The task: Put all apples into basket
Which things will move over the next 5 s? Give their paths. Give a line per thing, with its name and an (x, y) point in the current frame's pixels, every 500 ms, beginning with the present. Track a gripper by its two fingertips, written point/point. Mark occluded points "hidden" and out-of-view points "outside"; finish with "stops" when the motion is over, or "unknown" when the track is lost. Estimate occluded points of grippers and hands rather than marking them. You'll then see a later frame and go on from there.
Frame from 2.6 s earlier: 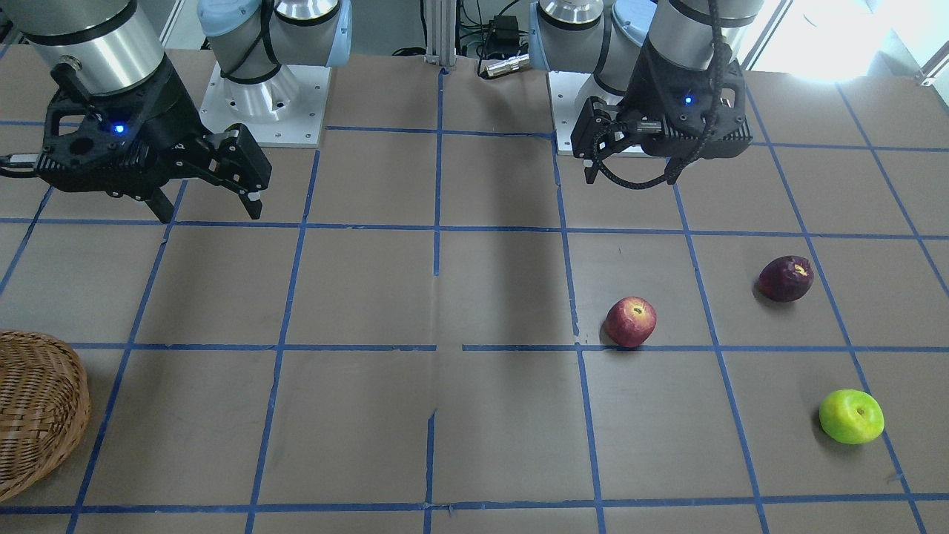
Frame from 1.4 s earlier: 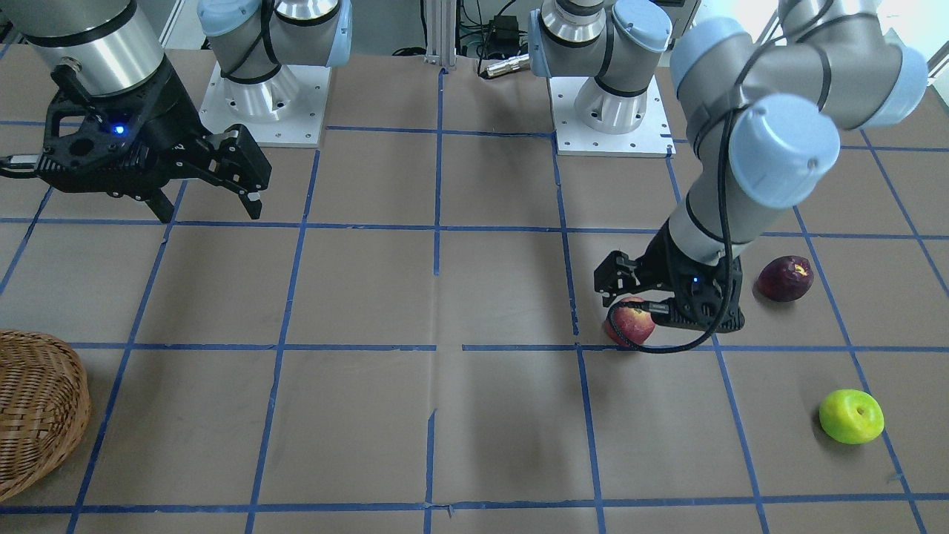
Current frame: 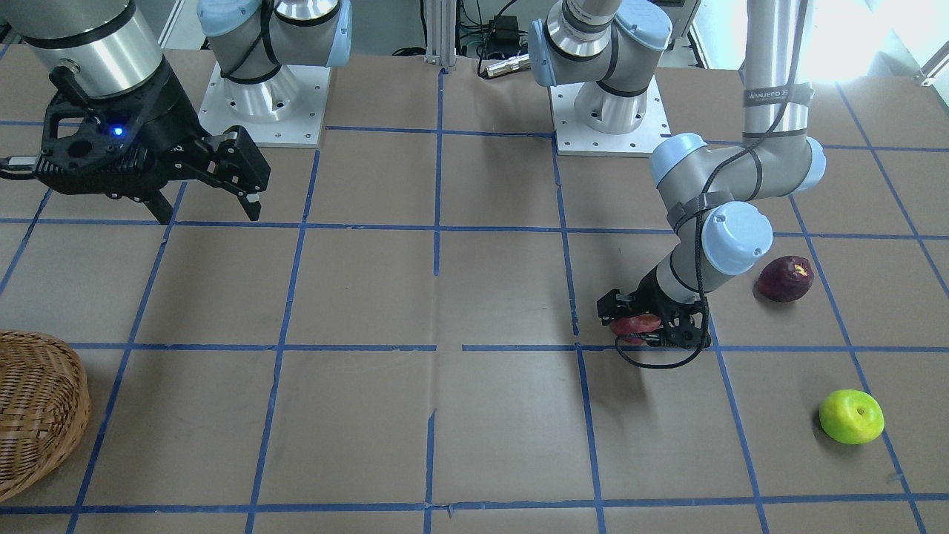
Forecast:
red apple: (630, 322) (634, 323) (537, 306) (484, 293) (471, 291) (468, 294) stops
robot's left gripper: (651, 323)/(605, 321) (649, 321)/(609, 319) (560, 302)/(519, 302) (494, 286)/(453, 286) (497, 287)/(447, 289) (523, 293)/(469, 295) (639, 300)/(581, 293) (749, 291)/(690, 277) (831, 276)/(776, 261) (827, 275)/(776, 259) (820, 279)/(771, 264)
robot's right gripper: (254, 215)/(172, 217) (255, 215)/(172, 217) (255, 216)/(173, 218) (256, 215)/(174, 218) (256, 219)/(174, 221) (257, 222)/(176, 223) (285, 239)/(208, 236) (416, 288)/(350, 273) (489, 306)/(435, 285) (486, 304)/(436, 286) (486, 308)/(437, 295)

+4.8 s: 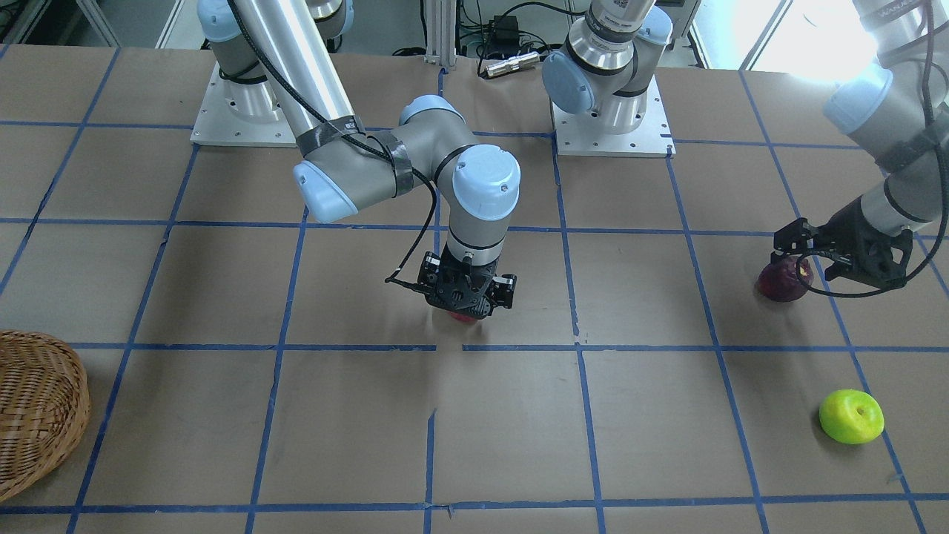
red apple: (466, 297) (466, 297) (460, 300) (397, 310) (201, 323) (76, 331) hidden hidden hidden hidden hidden
dark purple apple: (784, 279) (784, 279) (783, 278) (764, 278) (697, 286) (611, 290) (489, 287) (423, 291) (426, 303) stops
robot's left gripper: (822, 276)/(772, 261) (819, 283)/(771, 269) (805, 285)/(760, 270) (802, 278)/(766, 268) (782, 279)/(741, 268) (601, 288)/(559, 280) (465, 282)/(422, 276) (446, 287)/(403, 283) (455, 286)/(400, 279) (565, 308)/(505, 298) (755, 360)/(691, 341)
robot's right gripper: (486, 308)/(437, 293) (488, 307)/(440, 295) (488, 305)/(448, 296) (439, 315)/(392, 307) (239, 322)/(185, 315) (46, 340)/outside outside outside outside (0, 365)/outside (261, 328)/(178, 341)

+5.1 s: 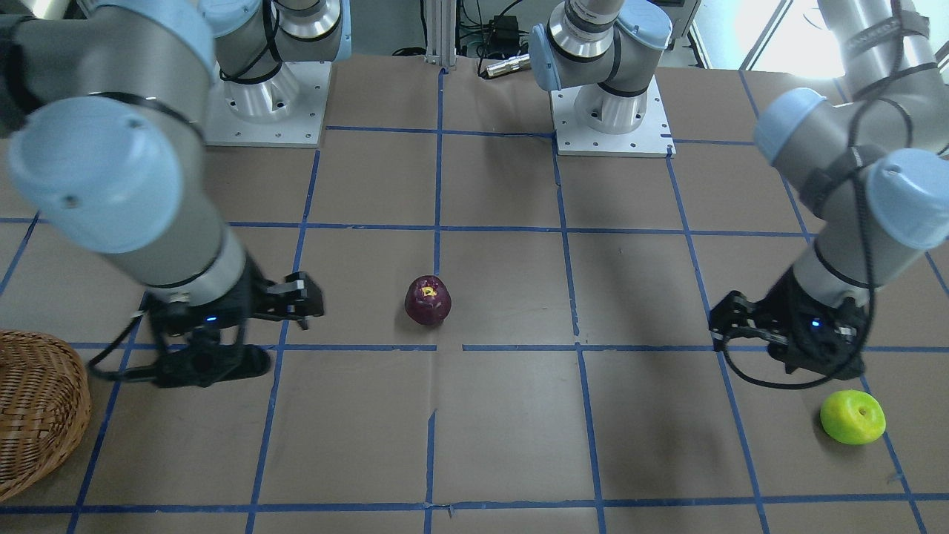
green apple: (851, 417) (851, 417) (850, 419) (847, 421) (839, 417) (809, 391) (699, 360) (569, 328) (439, 296) (413, 289) (420, 311)
robot's left gripper: (772, 365)/(708, 346) (870, 382)/(811, 367) (873, 406)/(818, 392) (883, 436)/(826, 416) (866, 442)/(813, 420) (836, 417)/(790, 396) (689, 326)/(645, 317) (498, 278)/(450, 279) (431, 291)/(384, 294) (431, 296)/(387, 298) (440, 301)/(386, 299)
robot's right gripper: (288, 324)/(207, 335) (443, 307)/(378, 299) (466, 301)/(410, 293) (459, 295)/(406, 289) (455, 300)/(404, 295) (448, 306)/(405, 302) (371, 324)/(323, 314) (177, 341)/(125, 334) outside outside (0, 369)/outside

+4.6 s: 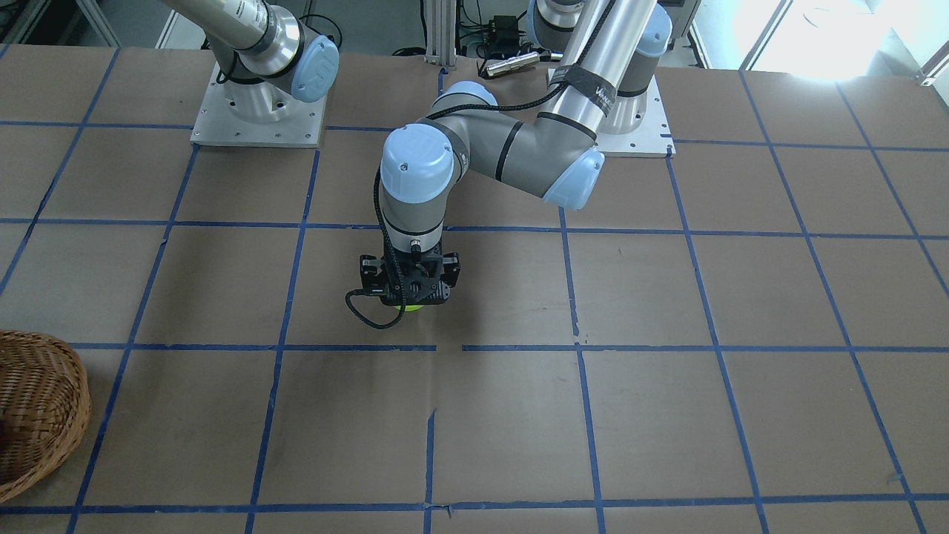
green apple: (412, 289) (423, 321) (454, 319) (465, 319) (458, 323) (452, 327) (452, 332) (452, 338) (310, 351) (152, 365) (19, 377)
robot's left gripper: (430, 296)/(386, 298) (440, 301)/(385, 298) (456, 283)/(393, 280) (580, 241)/(507, 231) (689, 181)/(610, 170) (724, 179)/(647, 173) (722, 179)/(651, 180) (721, 181)/(651, 183) (718, 191)/(648, 193) (720, 191)/(651, 194) (726, 194)/(656, 197)
robot's right gripper: outside (52, 353)/outside (266, 321)/(194, 318) (393, 310)/(326, 303) (462, 309)/(402, 298) (483, 318)/(430, 310) (484, 317)/(434, 311) (478, 331)/(432, 325) (392, 337)/(342, 324) (191, 334)/(139, 318) (37, 369)/outside

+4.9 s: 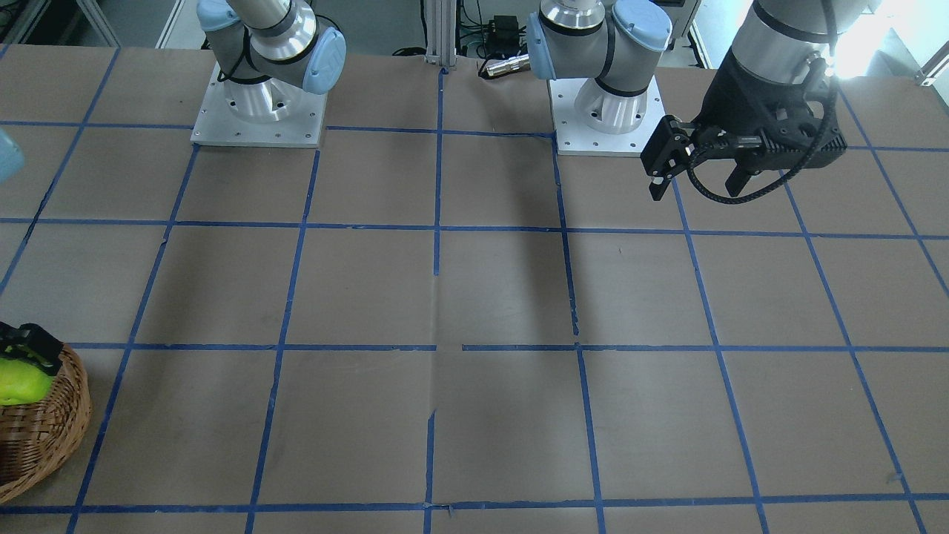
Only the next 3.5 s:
green apple: (19, 377) hidden hidden hidden (12, 421) stops
robot's left gripper: (725, 194)/(656, 197) (721, 195)/(653, 198) (719, 196)/(651, 199) (714, 197)/(646, 199) (711, 197)/(643, 198) (709, 196)/(641, 197) (693, 194)/(623, 193) (683, 192)/(610, 191)
robot's right gripper: (51, 363)/outside (19, 370)/outside (12, 294)/outside (58, 198)/outside (257, 215)/(172, 202) (304, 244)/(221, 232) (300, 226)/(215, 215) (302, 220)/(217, 210)

